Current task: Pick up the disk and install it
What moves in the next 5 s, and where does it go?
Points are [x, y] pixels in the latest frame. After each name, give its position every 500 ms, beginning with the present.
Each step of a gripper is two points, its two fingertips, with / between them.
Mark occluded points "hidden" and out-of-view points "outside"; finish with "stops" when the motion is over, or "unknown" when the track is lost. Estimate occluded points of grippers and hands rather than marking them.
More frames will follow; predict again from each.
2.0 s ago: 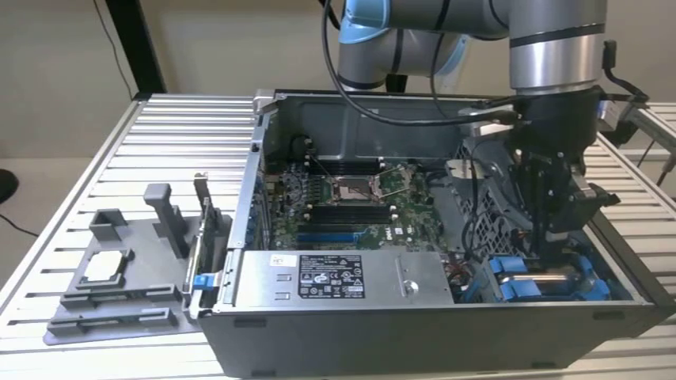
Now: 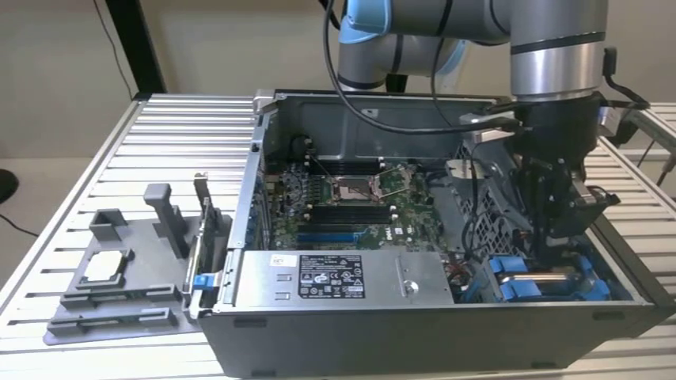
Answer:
black two-finger gripper: [550, 267]/[546, 260] [549, 268]/[545, 260] [548, 268]/[544, 261] [549, 269]/[543, 260] [552, 271]/[541, 255] [559, 265]/[545, 246] [564, 254]/[550, 236] [565, 246]/[551, 229] [562, 240]/[549, 223] [559, 234]/[547, 216] [557, 227]/[545, 210]

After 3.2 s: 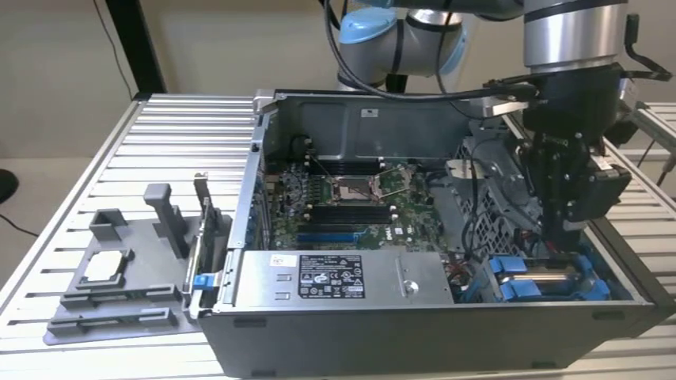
black two-finger gripper: [566, 250]/[552, 232] [564, 244]/[550, 226] [561, 237]/[548, 220] [558, 231]/[546, 214] [556, 225]/[544, 208] [561, 217]/[549, 200] [559, 210]/[547, 193] [552, 203]/[542, 187] [548, 196]/[539, 181] [543, 189]/[537, 175] [542, 183]/[537, 169]

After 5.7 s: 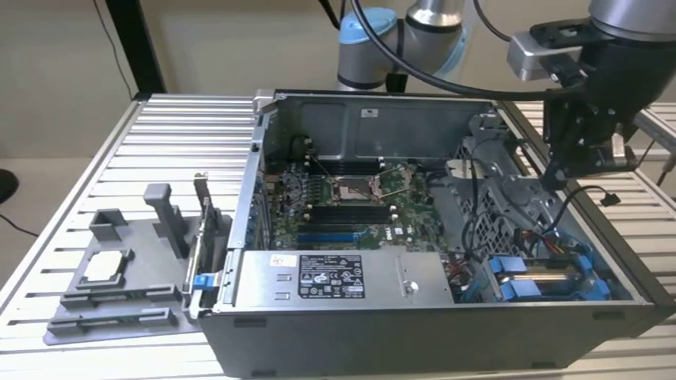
black two-finger gripper: [553, 190]/[546, 176] [553, 191]/[547, 178] [556, 192]/[549, 180] [561, 193]/[553, 182] [566, 196]/[558, 185] [567, 196]/[559, 186] [567, 196]/[559, 186] [569, 194]/[561, 184] [572, 192]/[563, 183] [576, 193]/[567, 183] [580, 196]/[568, 178]

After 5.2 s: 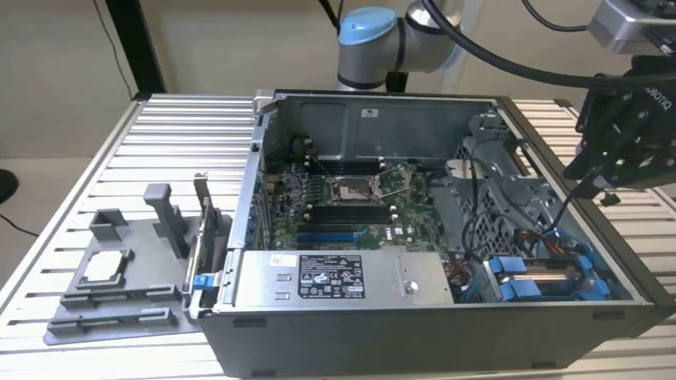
black two-finger gripper: [582, 197]/[568, 175] [584, 197]/[570, 173] [593, 196]/[577, 172] [605, 194]/[588, 171] [610, 197]/[594, 174] [615, 199]/[599, 176] [620, 201]/[604, 179] [625, 204]/[609, 182] [622, 207]/[606, 185] [619, 210]/[604, 189] [614, 208]/[606, 195]

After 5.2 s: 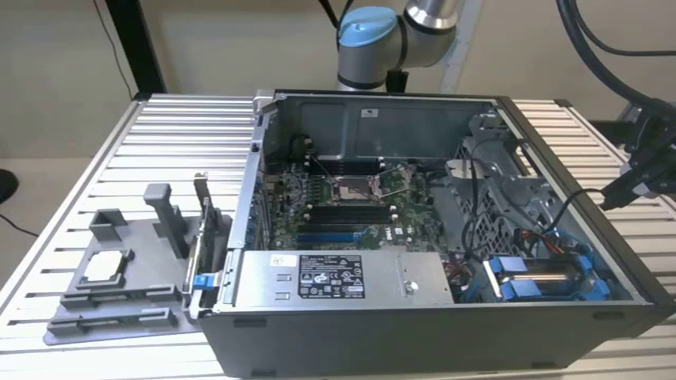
black power cable: [574, 205] [574, 205] [570, 203] [564, 201] [554, 203] [544, 205] [533, 207] [531, 208] [529, 209] stops
black two-finger gripper: [612, 207]/[606, 197] [612, 207]/[606, 197] [608, 205]/[602, 195] [601, 202]/[595, 191] [587, 203]/[580, 193] [572, 205]/[566, 195] [558, 207]/[551, 196] [554, 209]/[547, 199] [550, 212]/[543, 201] [546, 214]/[540, 204] [545, 217]/[538, 207]

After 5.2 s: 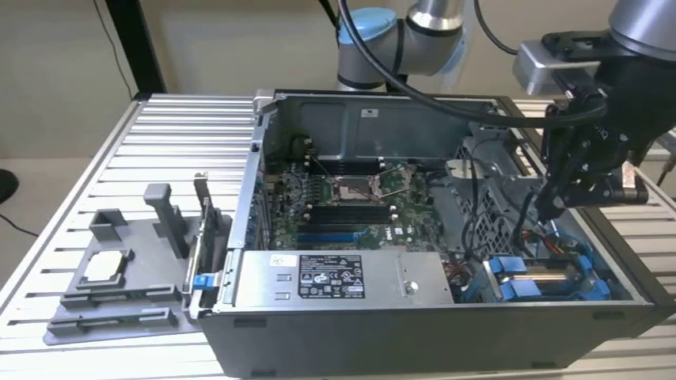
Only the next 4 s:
black power cable: [526, 213] [525, 215] [523, 217] [522, 219] [522, 221] [522, 226] [522, 228] stops
black two-finger gripper: [544, 218]/[538, 208] [543, 220]/[536, 210] [539, 223]/[532, 213] [537, 226]/[531, 215] [537, 230]/[530, 220] [534, 238]/[528, 227] [534, 242]/[529, 231] [535, 244]/[530, 234] [537, 247]/[531, 236]

